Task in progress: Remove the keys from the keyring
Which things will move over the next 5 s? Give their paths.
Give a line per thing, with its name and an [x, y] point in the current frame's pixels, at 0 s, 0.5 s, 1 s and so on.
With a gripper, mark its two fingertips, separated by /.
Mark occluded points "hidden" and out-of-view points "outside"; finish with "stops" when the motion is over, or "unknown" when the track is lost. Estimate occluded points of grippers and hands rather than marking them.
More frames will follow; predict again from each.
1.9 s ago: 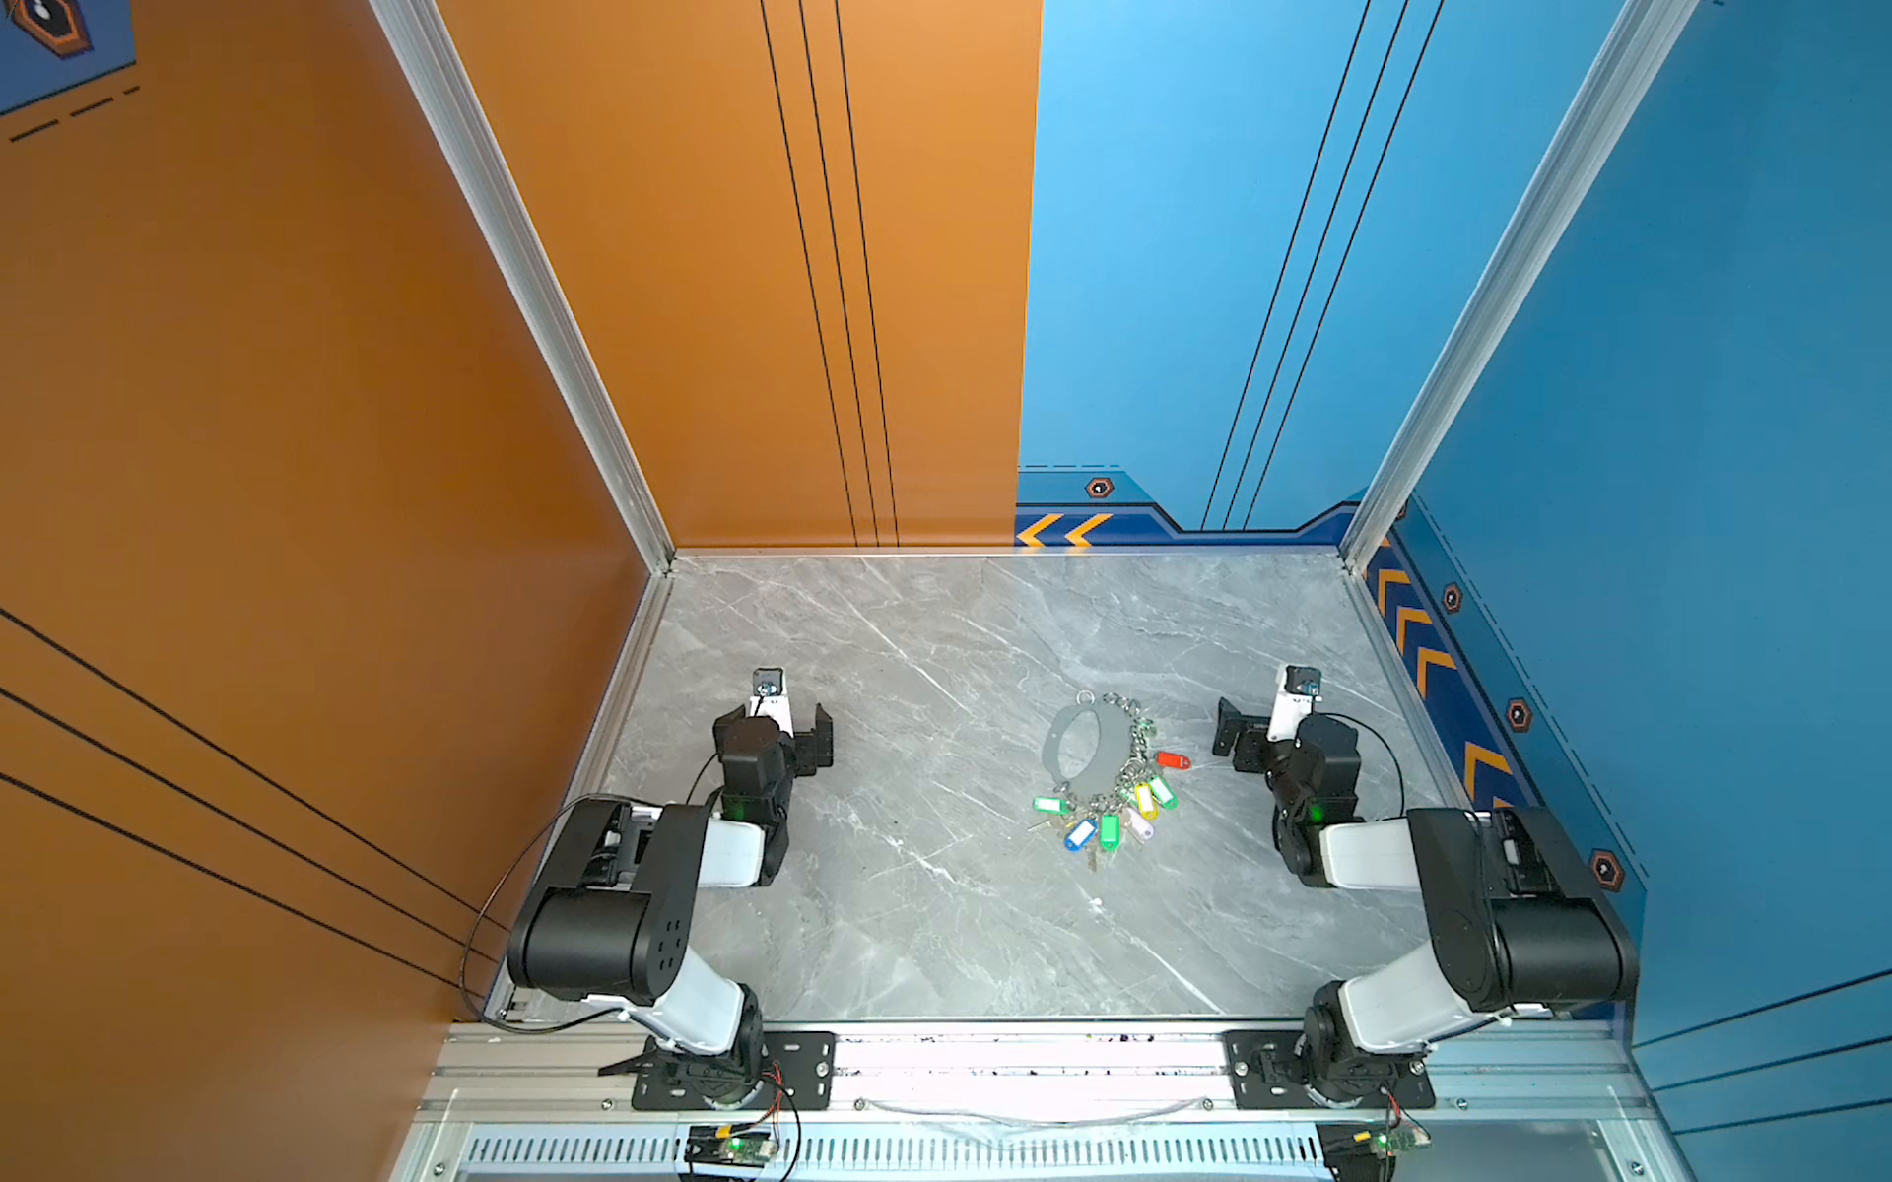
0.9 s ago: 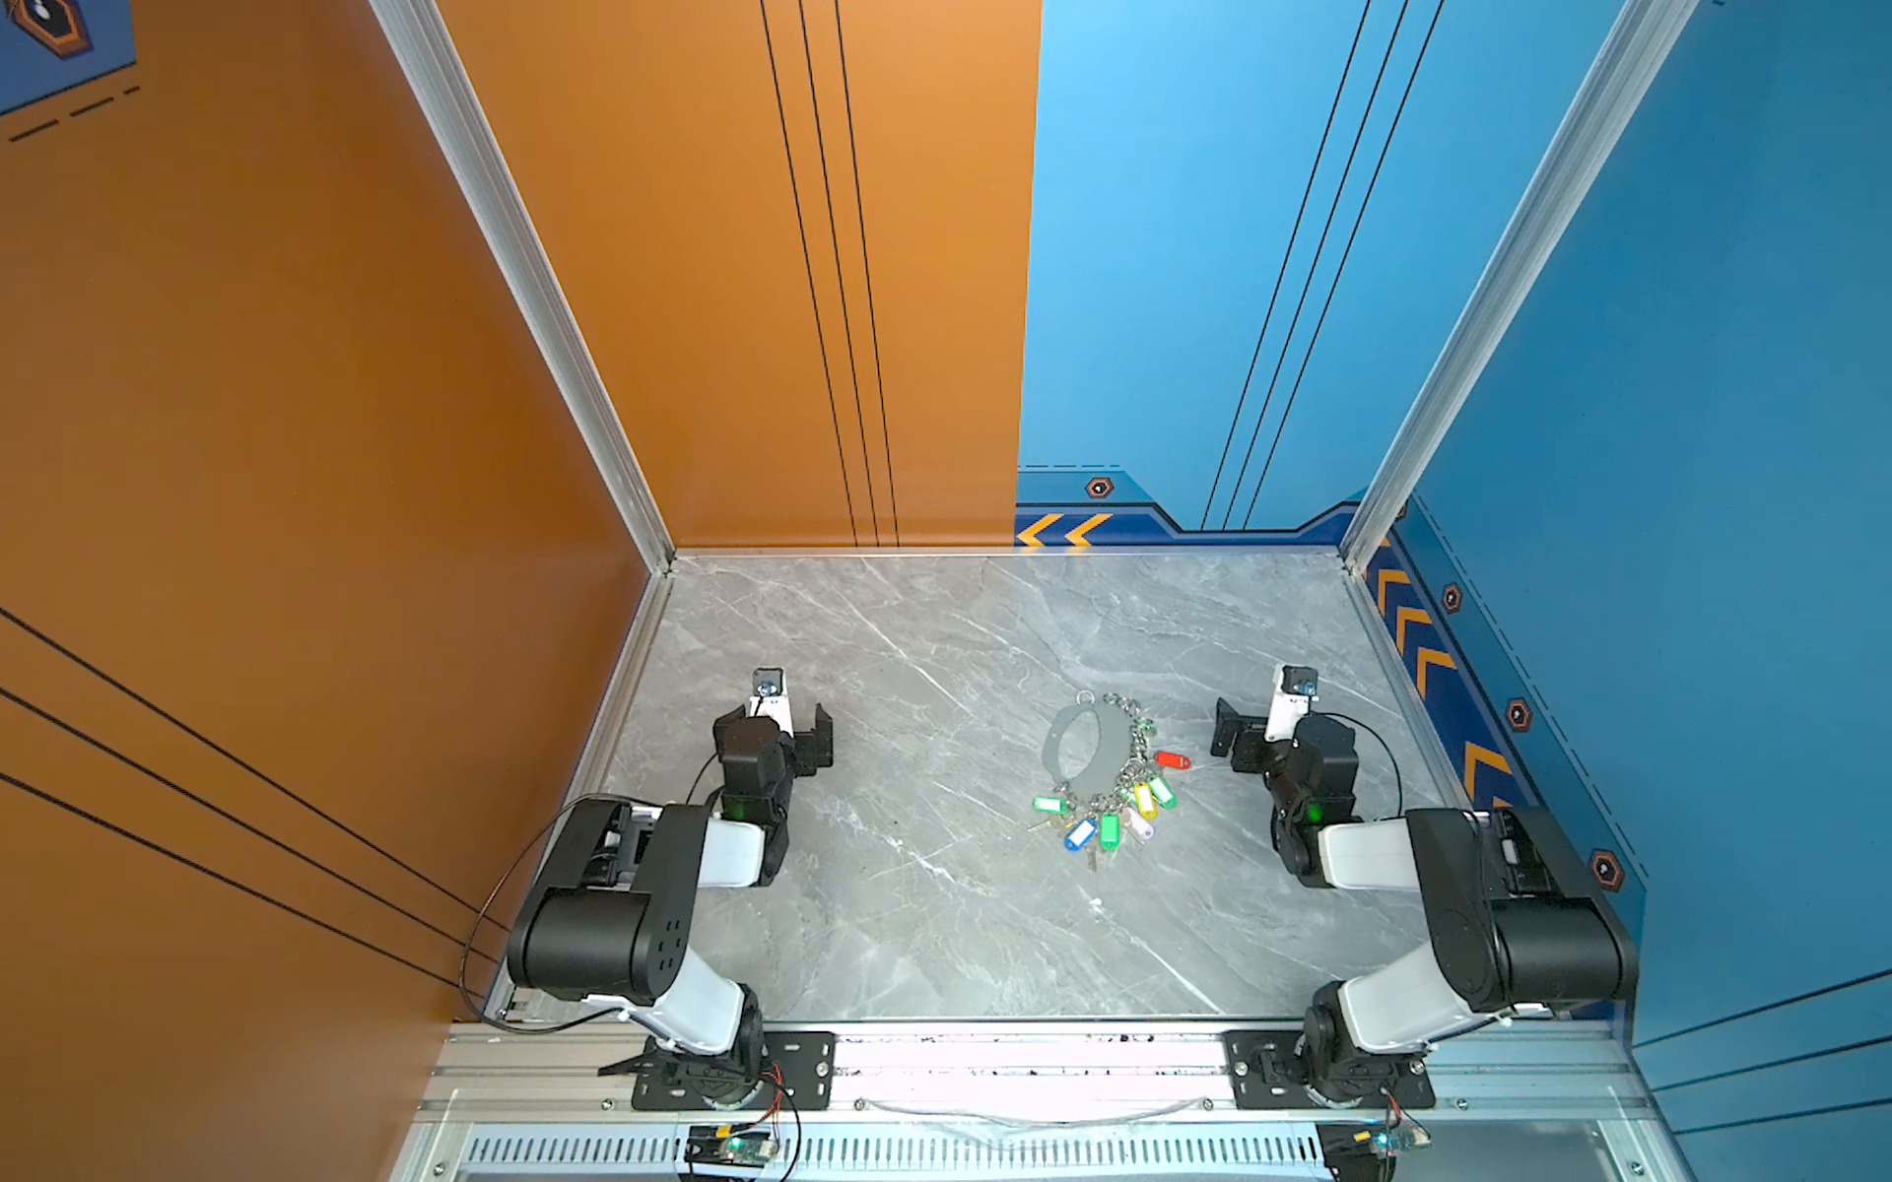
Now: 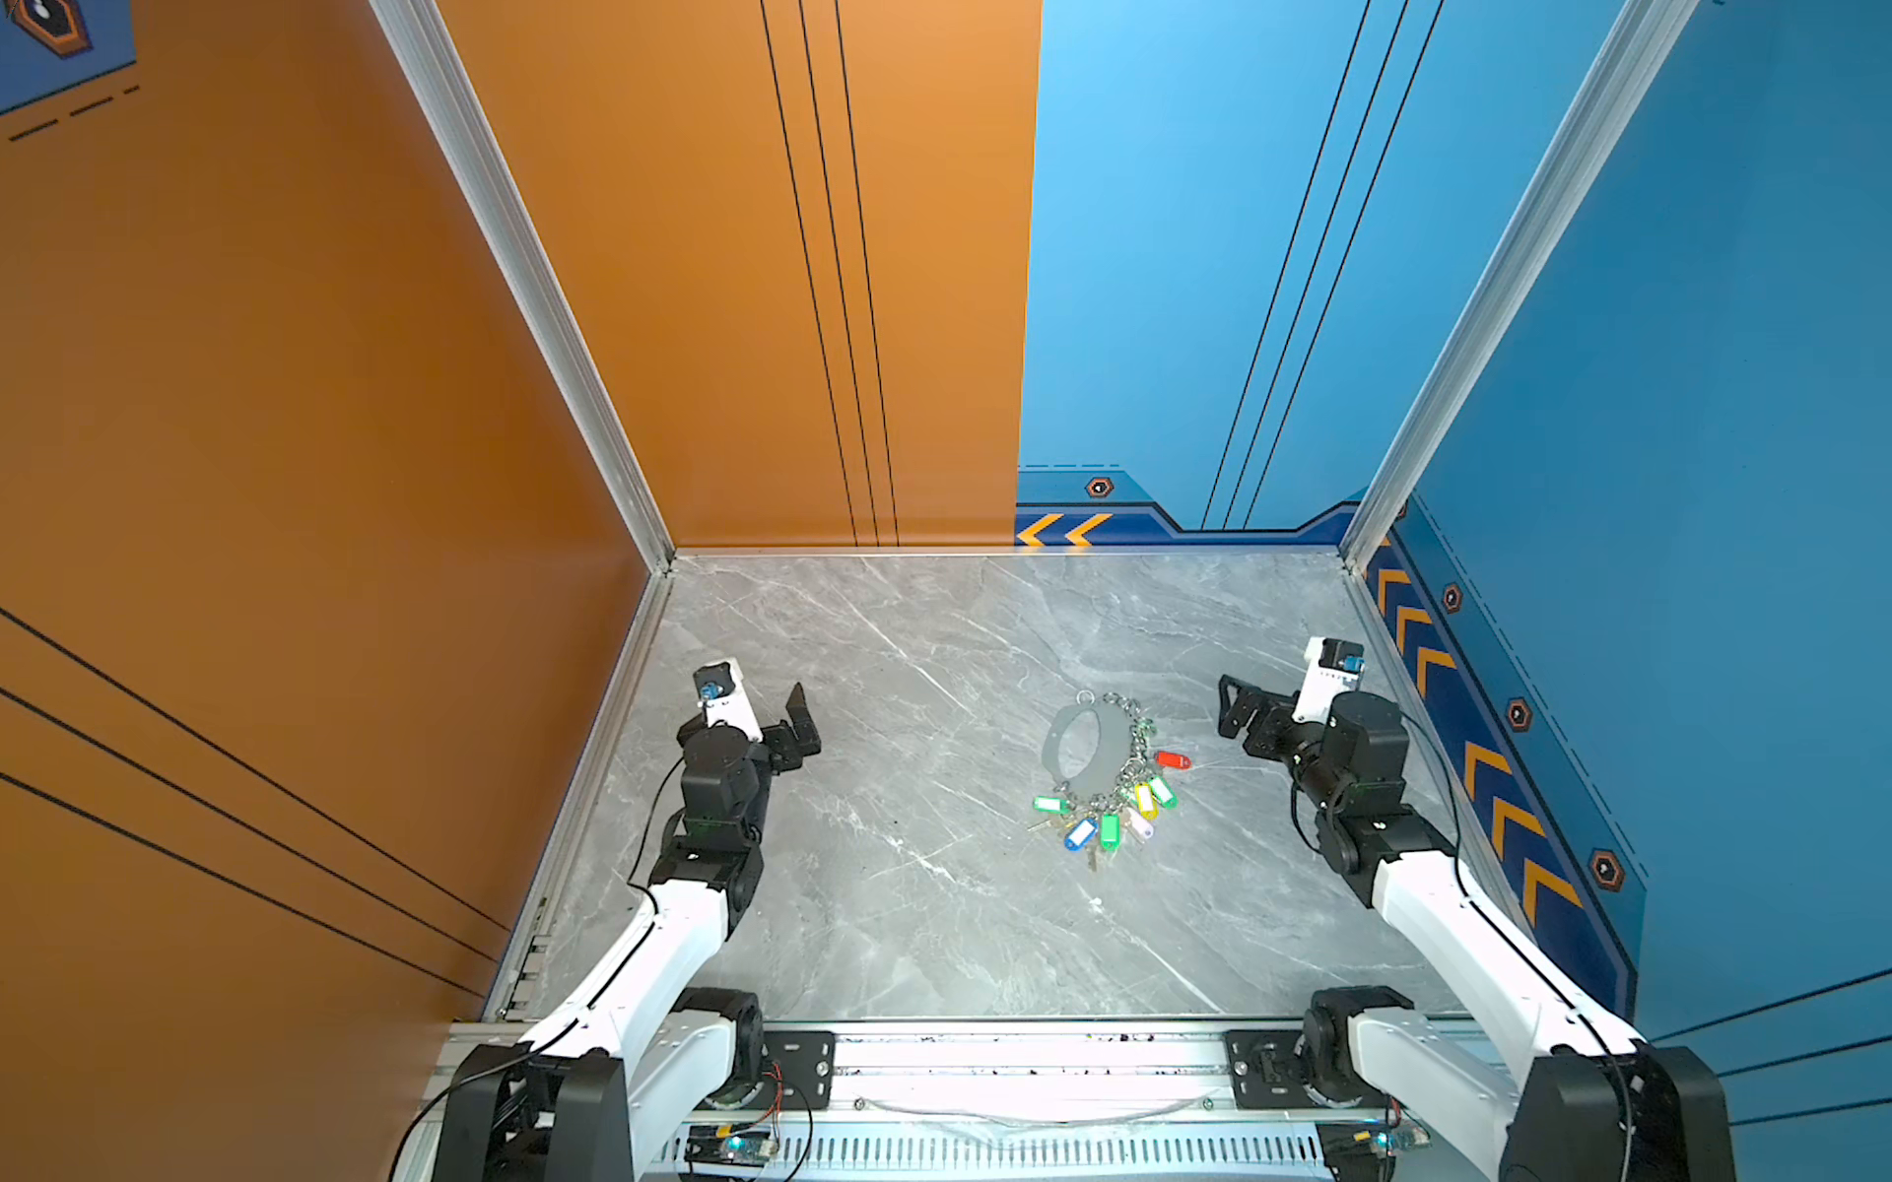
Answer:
robot's left gripper: [725, 703]/[799, 689] [813, 728]/[884, 731] [849, 748]/[916, 760] [856, 747]/[922, 761] [855, 747]/[921, 761] [854, 747]/[921, 761] [857, 748]/[923, 763] [908, 761]/[969, 788] [985, 747]/[1033, 769] [1067, 758]/[1100, 784] [1088, 737]/[1107, 772]
robot's right gripper: [1223, 680]/[1290, 696] [1131, 752]/[1183, 755] [1083, 784]/[1121, 780] [1055, 806]/[1080, 799] [1057, 803]/[1075, 798] [1067, 807]/[1076, 804] [1082, 796]/[1082, 795] [1108, 803]/[1109, 803] [1117, 803]/[1118, 803] [1121, 793]/[1122, 793] [1125, 779]/[1126, 779]

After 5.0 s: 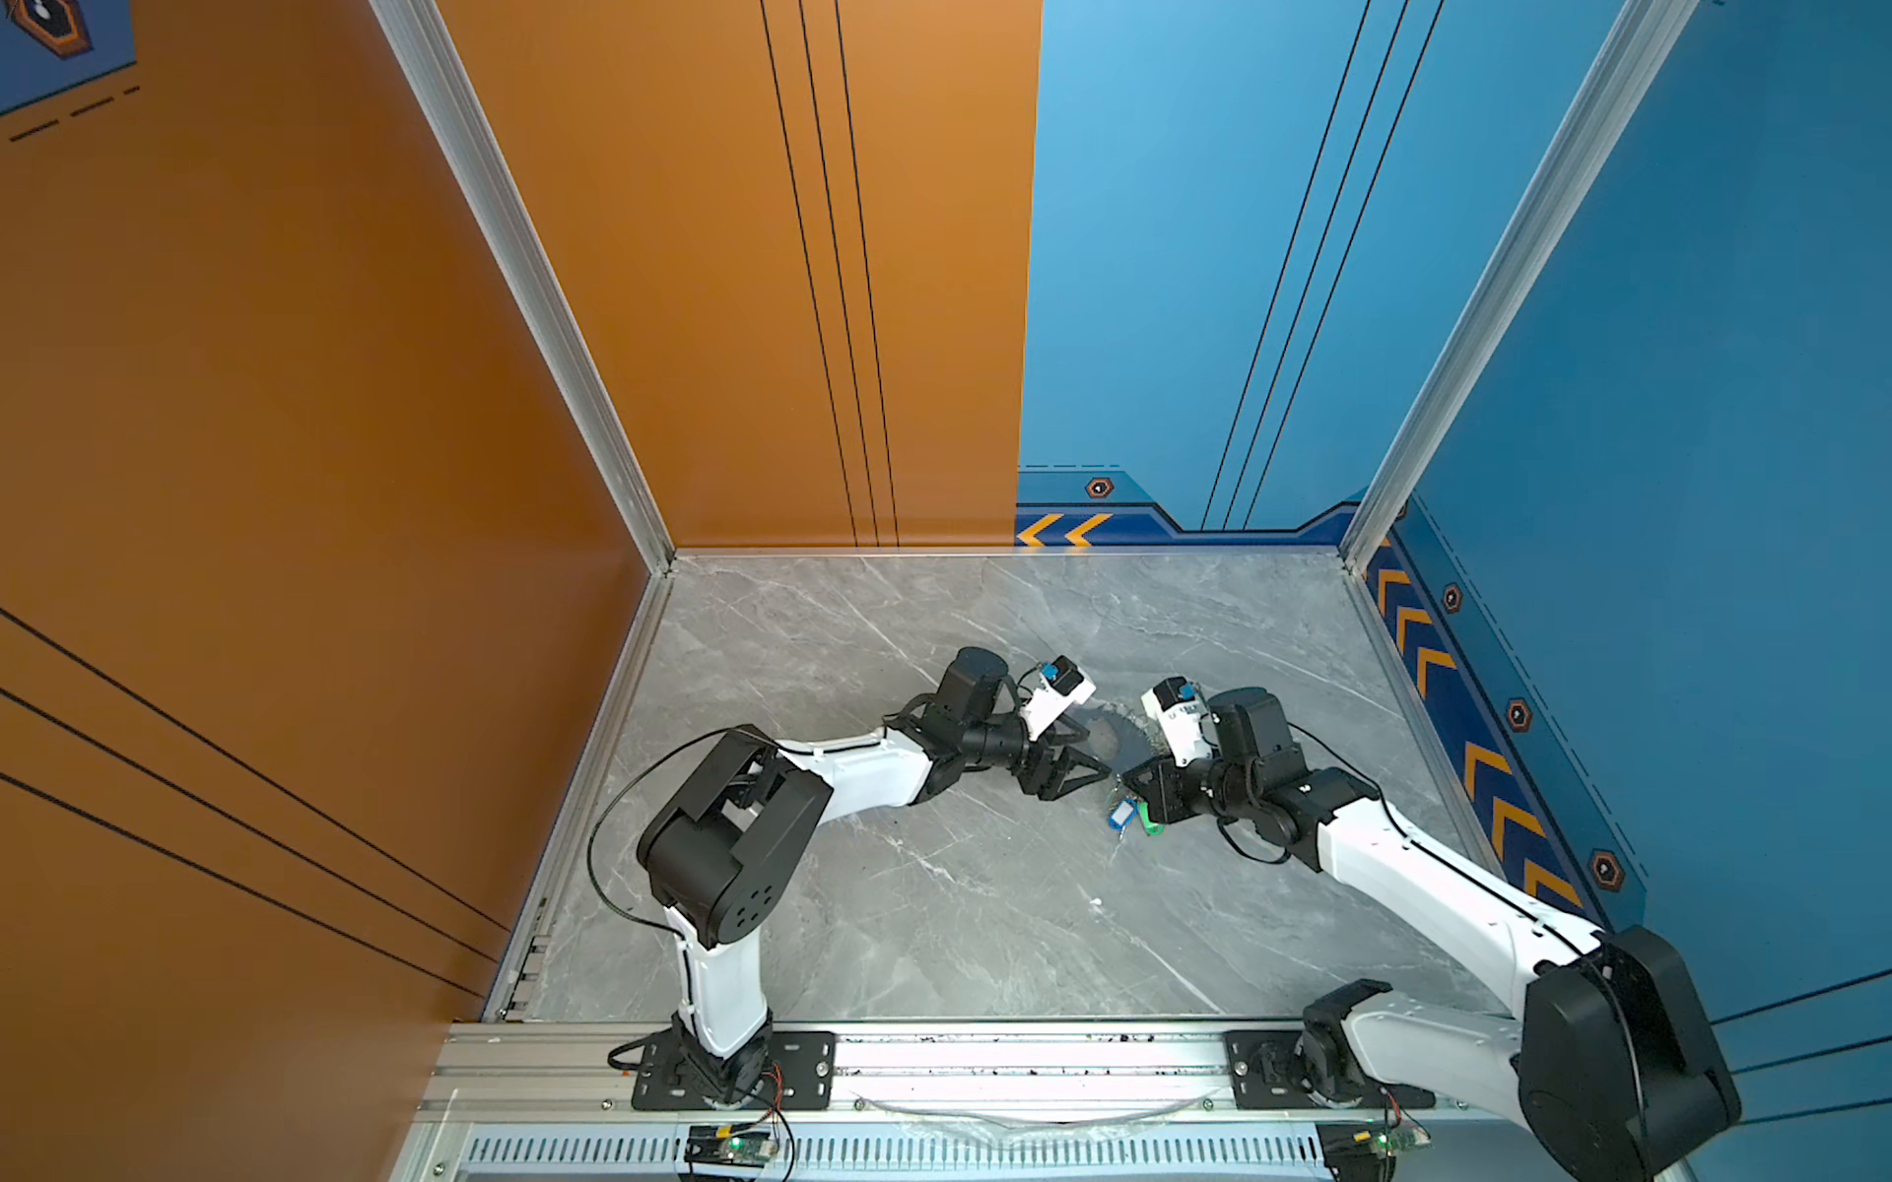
metal keyring with colored key tags: [1120, 762] [1115, 765] [1107, 767] [1104, 766] [1099, 761] [1087, 758] [1063, 762] [1053, 772] [1050, 774] [1042, 767] [1033, 763]
robot's left gripper: [1088, 737]/[1107, 772] [1059, 745]/[1082, 772] [1068, 766]/[1089, 765] [1062, 779]/[1089, 775] [1040, 747]/[1069, 751] [1040, 717]/[1069, 711] [1022, 690]/[1048, 687] [1030, 707]/[1051, 716] [1056, 706]/[1067, 713] stops
robot's right gripper: [1125, 779]/[1126, 779] [1119, 783]/[1120, 783] [1113, 788]/[1114, 788] [1109, 786]/[1110, 786] [1107, 768]/[1108, 767] [1096, 734]/[1096, 733] [1089, 719]/[1089, 719] [1073, 715]/[1073, 715] [1062, 711]/[1063, 710] stops

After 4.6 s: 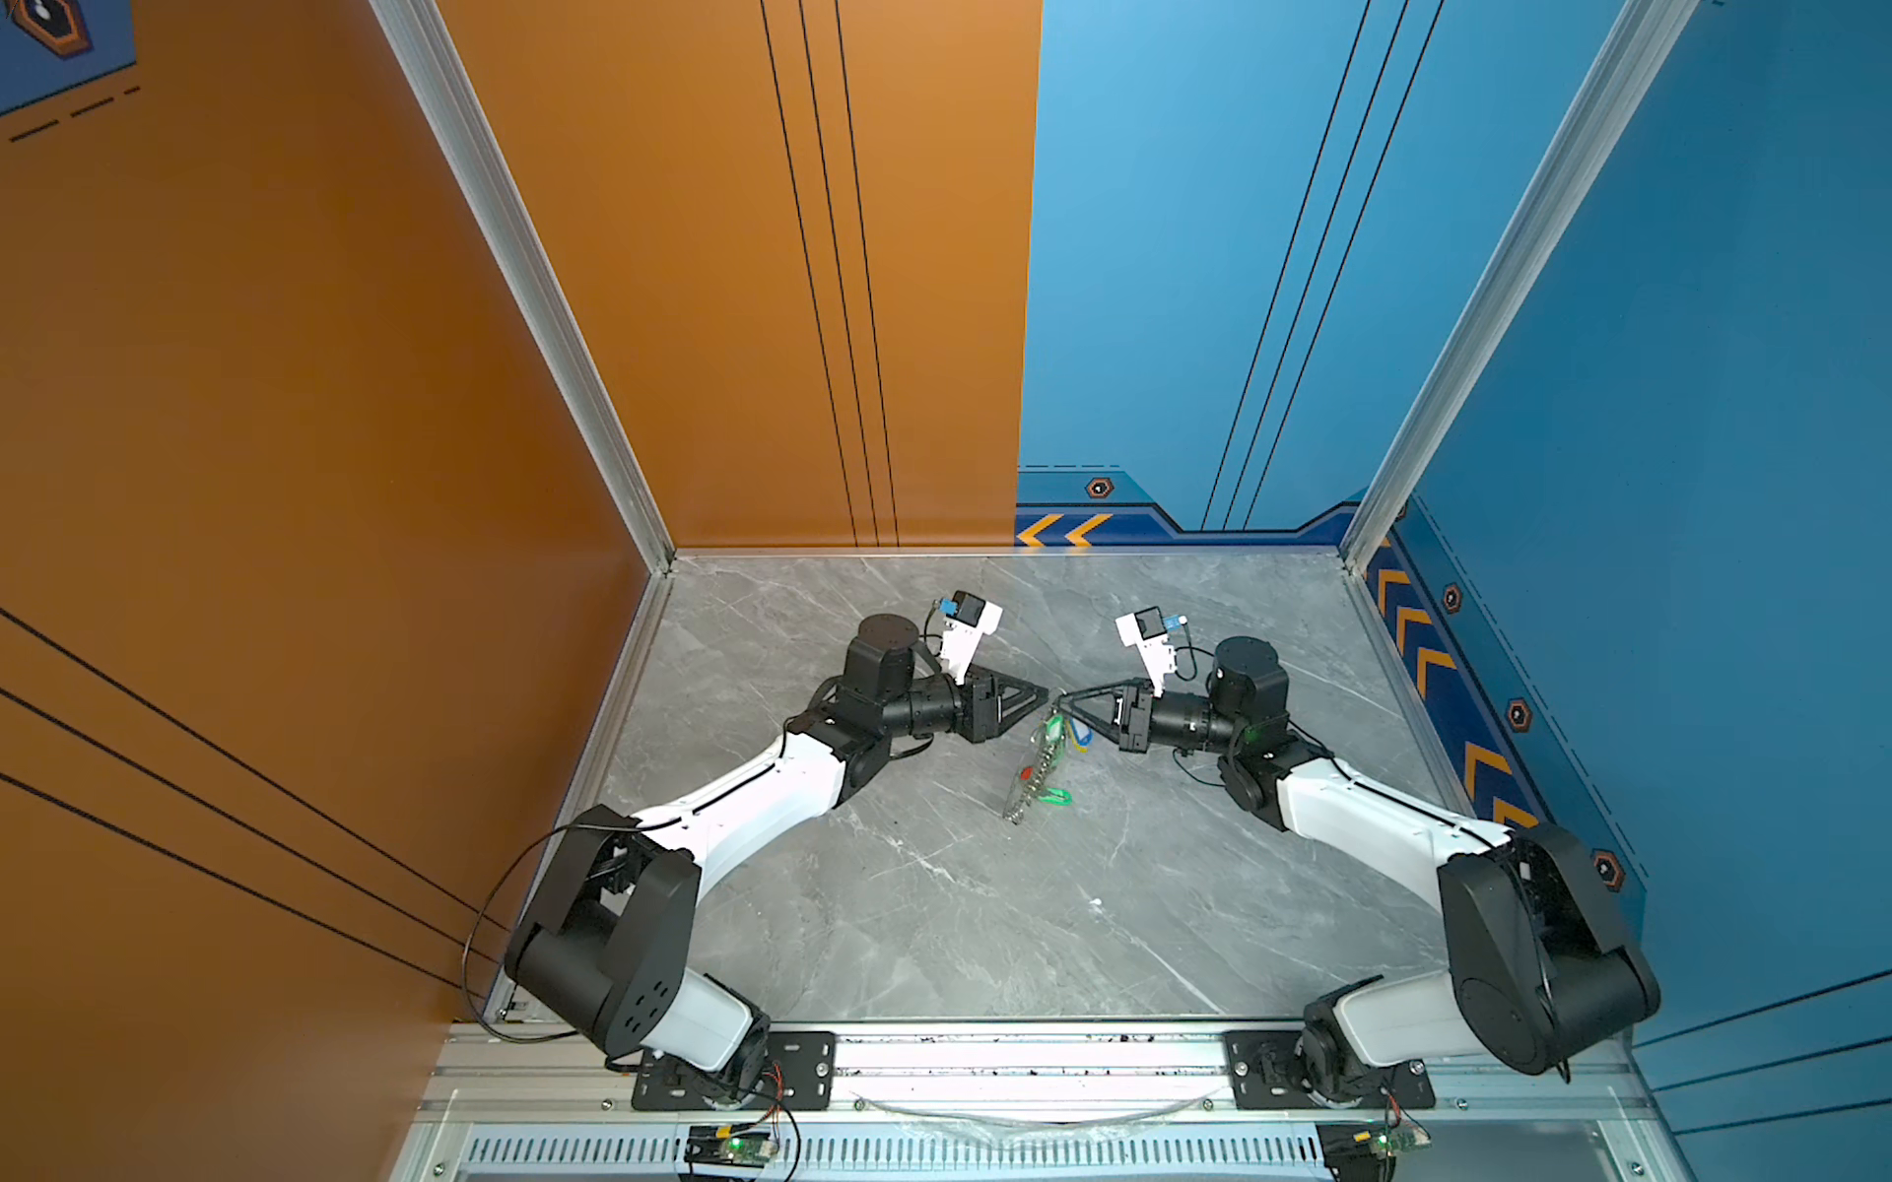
robot's right gripper: [1060, 701]/[1061, 701] [1049, 705]/[1049, 705] [1047, 704]/[1048, 704] [1047, 702]/[1048, 702] [1054, 699]/[1059, 696] [1050, 736]/[1059, 731] [1044, 750]/[1060, 739] [1044, 736]/[1063, 723] [1040, 728]/[1058, 716] stops

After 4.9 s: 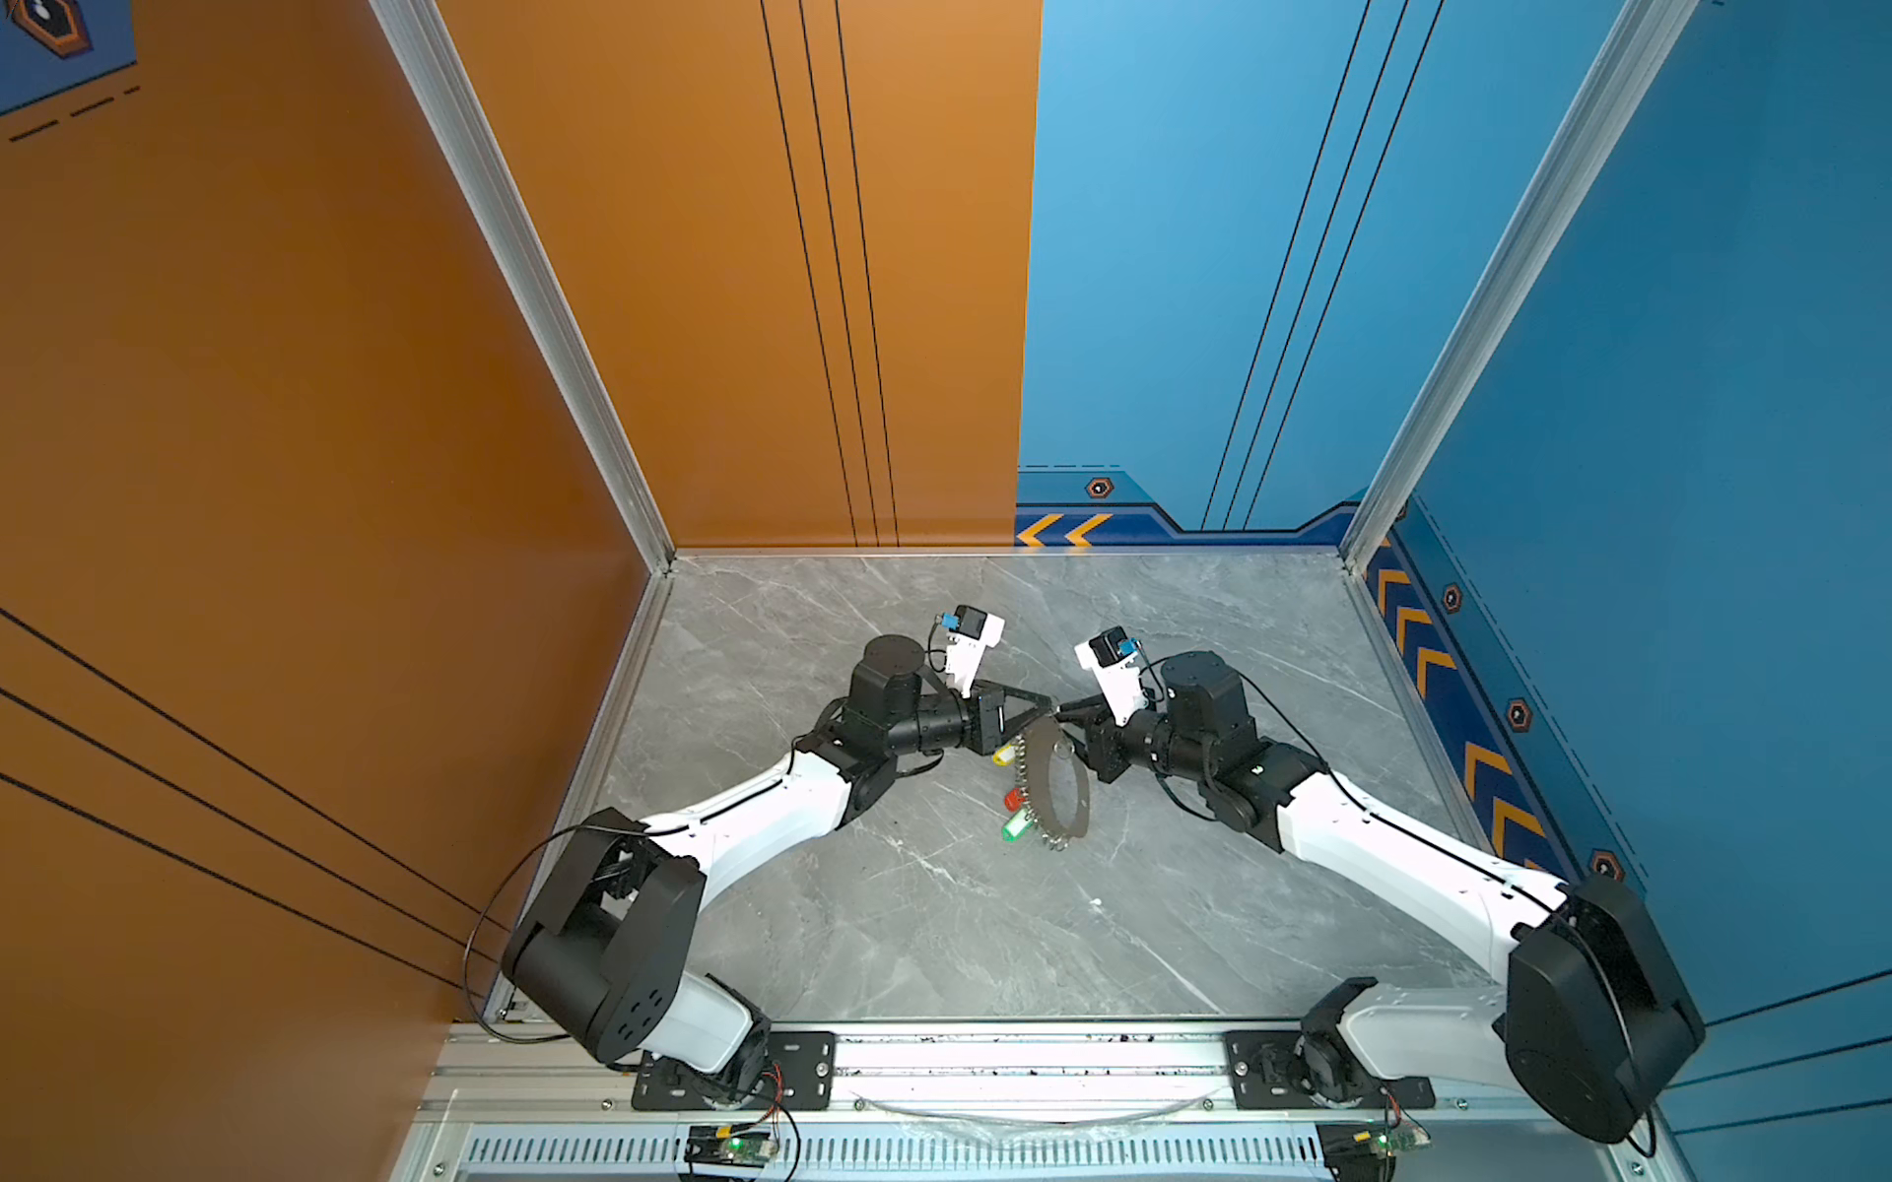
metal keyring with colored key tags: [1046, 780] [1036, 778] [1028, 775] [1029, 774] [1046, 780] [1055, 783] [1053, 799] [1054, 820] stops
robot's left gripper: [1050, 705]/[1051, 705] [1051, 705]/[1051, 705] [1050, 704]/[1050, 704] [1049, 704]/[1049, 704] [1052, 712]/[1052, 712] [1053, 716]/[1053, 716] [1046, 738]/[1046, 738] [1061, 762]/[1061, 763] [1067, 756]/[1074, 761] [1055, 754]/[1065, 760] [1046, 765]/[1061, 774]
robot's right gripper: [1047, 721]/[1060, 712] [1053, 720]/[1060, 715] [1048, 719]/[1052, 717] [1053, 718]/[1055, 717] [1064, 719]/[1065, 718] [1067, 718]/[1069, 717] [1059, 741]/[1060, 739] [1071, 771]/[1072, 769] [1077, 769]/[1078, 768] stops

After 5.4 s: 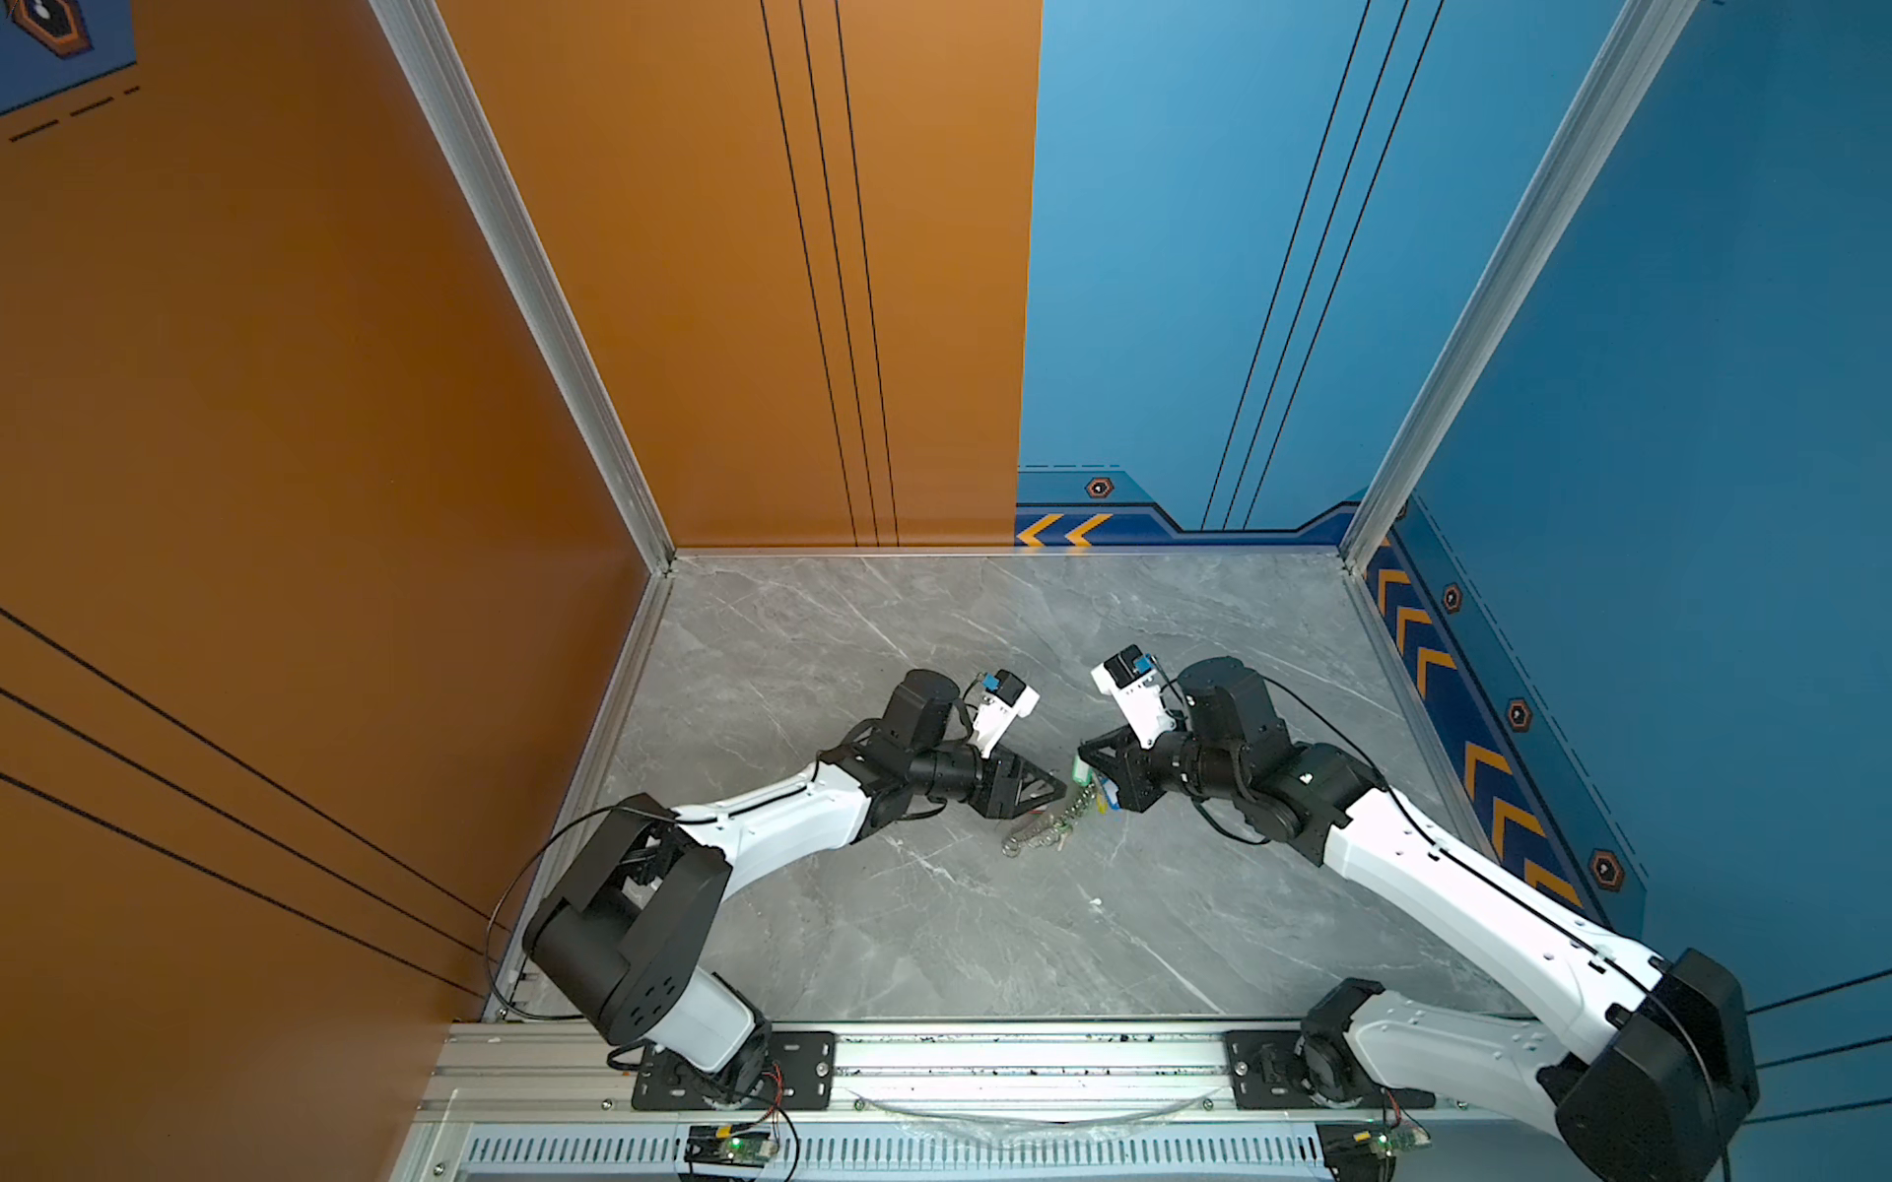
robot's left gripper: [1048, 781]/[1064, 792] [1038, 784]/[1039, 784] [994, 778]/[994, 779] [969, 800]/[982, 811] [941, 805]/[969, 821] [987, 831]/[1014, 842] [1007, 791]/[1031, 803] [989, 763]/[1011, 785] [985, 751]/[1007, 777] [987, 740]/[1010, 771] [1014, 746]/[1031, 779]
robot's right gripper: [1082, 752]/[1083, 750] [1074, 747]/[1076, 746] [1059, 759]/[1060, 758] [1064, 815]/[1065, 814] [1074, 845]/[1076, 844] [1080, 819]/[1081, 818] [1067, 793]/[1067, 793] [1050, 766]/[1051, 765] [1041, 746]/[1041, 746] stops

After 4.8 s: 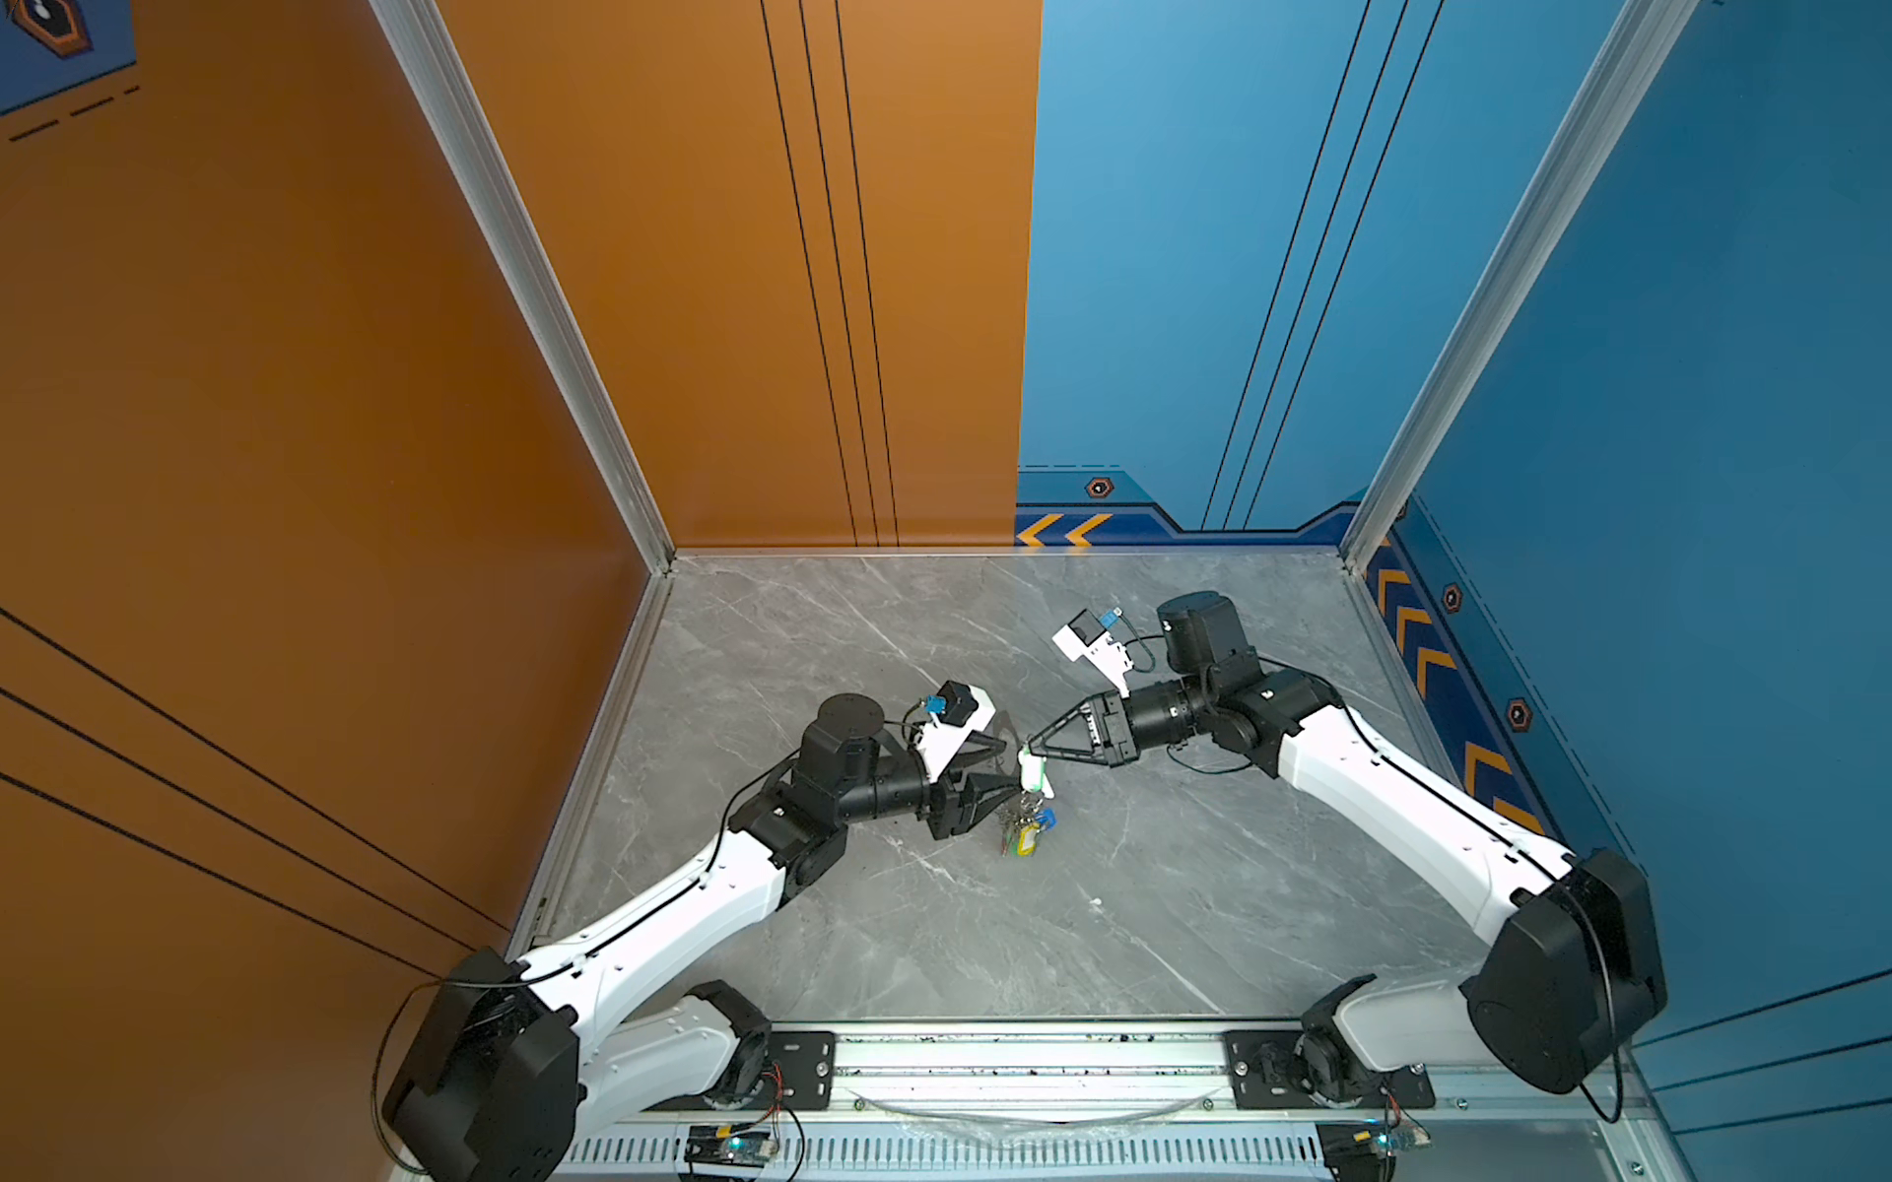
metal keyring with colored key tags: [1020, 792] [1029, 798] [1017, 803] [1022, 812] stops
robot's left gripper: [1007, 749]/[1026, 784] [1021, 753]/[1033, 779] [1009, 751]/[1024, 782] [1006, 759]/[1020, 789] [1014, 772]/[1022, 794] [997, 766]/[1010, 796] [999, 773]/[1010, 801] [1006, 788]/[1007, 792] [1004, 782]/[1004, 782] stops
robot's right gripper: [1032, 747]/[1032, 747] [1030, 755]/[1030, 754] [1028, 756]/[1028, 756] [1021, 765]/[1022, 764] [1018, 769]/[1019, 768] [1017, 775]/[1017, 775] [1013, 783]/[1013, 783] [1007, 788]/[1007, 788] [1019, 779]/[1020, 779] stops

